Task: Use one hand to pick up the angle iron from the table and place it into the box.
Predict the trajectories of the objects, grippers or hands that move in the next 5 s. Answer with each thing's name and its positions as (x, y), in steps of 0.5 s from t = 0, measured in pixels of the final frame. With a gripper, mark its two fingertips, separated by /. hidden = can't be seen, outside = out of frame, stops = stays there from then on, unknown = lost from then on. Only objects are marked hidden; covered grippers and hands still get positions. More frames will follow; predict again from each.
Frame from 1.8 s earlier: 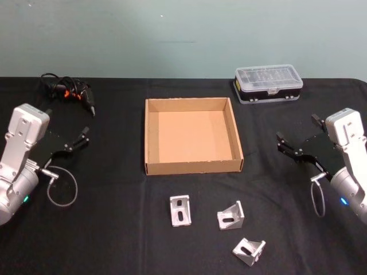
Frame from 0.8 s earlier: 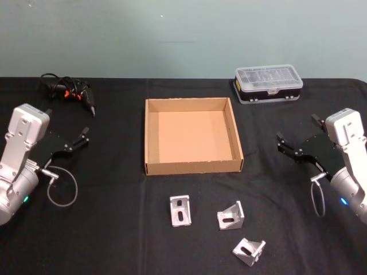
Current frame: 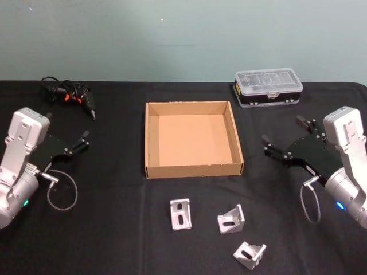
silver angle bracket: (232, 217) (232, 217) (232, 217) (232, 217) (232, 217) (232, 217) (232, 217) (231, 216) (231, 213) (230, 207) (227, 173)
robot's right gripper: (267, 136)/(299, 117) (232, 190)/(253, 160) (249, 222)/(259, 189) (252, 229)/(258, 193) (245, 223)/(249, 187) (239, 224)/(243, 188) (237, 224)/(241, 189) (237, 221)/(240, 192) (238, 214)/(240, 198) (238, 214)/(240, 198) (234, 178)/(238, 163)

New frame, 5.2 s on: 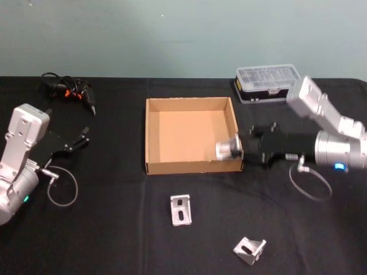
silver angle bracket: (228, 148) (233, 101) (220, 104) (201, 114) (199, 111) (197, 111) (197, 120) (198, 127) (198, 130) stops
robot's right gripper: (234, 151)/(239, 136) (239, 104)/(247, 93) (223, 103)/(230, 94) (207, 114)/(214, 103) (202, 115)/(210, 105) (201, 111)/(210, 104) (201, 122)/(210, 114) (200, 123)/(211, 114) (196, 127)/(216, 111) (193, 127)/(214, 109) (195, 151)/(216, 130)

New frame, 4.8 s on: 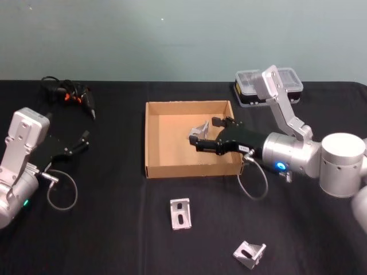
silver angle bracket: (181, 211) (181, 211) (181, 211) (181, 211) (181, 211) (181, 211) (181, 213) (181, 214) (178, 210) (176, 201) (181, 178)
robot's right gripper: (192, 138)/(214, 119) (198, 176)/(215, 150) (190, 196)/(201, 167) (180, 199)/(190, 171) (178, 208)/(185, 178) (175, 208)/(182, 179) (173, 211)/(180, 182) (173, 209)/(180, 183) (175, 202)/(178, 189) (177, 195)/(178, 192) (177, 168)/(178, 165)

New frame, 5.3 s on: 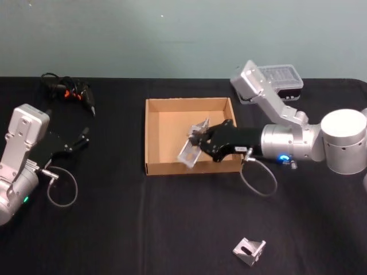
silver angle bracket: (190, 152) (206, 133) (198, 136) (190, 139) (179, 134) (174, 132) stops
robot's right gripper: (193, 141)/(194, 139) (211, 122)/(213, 120) (196, 115)/(198, 113) (191, 117)/(193, 114) (186, 121)/(195, 110) (181, 128)/(198, 106) (177, 140)/(196, 115) (180, 165)/(197, 137) (184, 176)/(202, 147) (190, 172)/(212, 144) (206, 190)/(226, 159)

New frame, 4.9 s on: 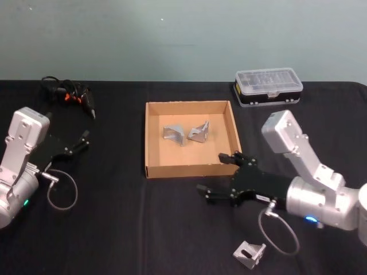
robot's right gripper: (200, 187)/(221, 156) (226, 215)/(242, 181) (242, 245)/(253, 207) (255, 265)/(262, 226) (255, 271)/(263, 233) (254, 273)/(263, 236) (253, 274)/(262, 238) (254, 273)/(264, 238) (254, 272)/(263, 239) (255, 264)/(261, 246) (257, 260)/(260, 250)

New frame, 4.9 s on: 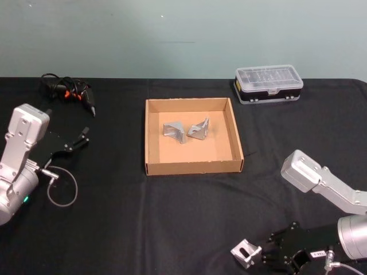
silver angle bracket: (246, 253) (244, 250) (242, 246) (233, 217) (229, 178) (234, 145) (220, 136) (210, 135) (205, 139) (210, 151) (207, 158)
robot's right gripper: (257, 261)/(260, 249) (260, 256)/(261, 253) (257, 247)/(258, 244) (249, 220)/(250, 217) (244, 184)/(246, 182) (248, 154)/(250, 152) (233, 141)/(234, 139) (222, 140)/(223, 138) (218, 143)/(219, 141) (217, 143)/(219, 140) (213, 148)/(221, 135)

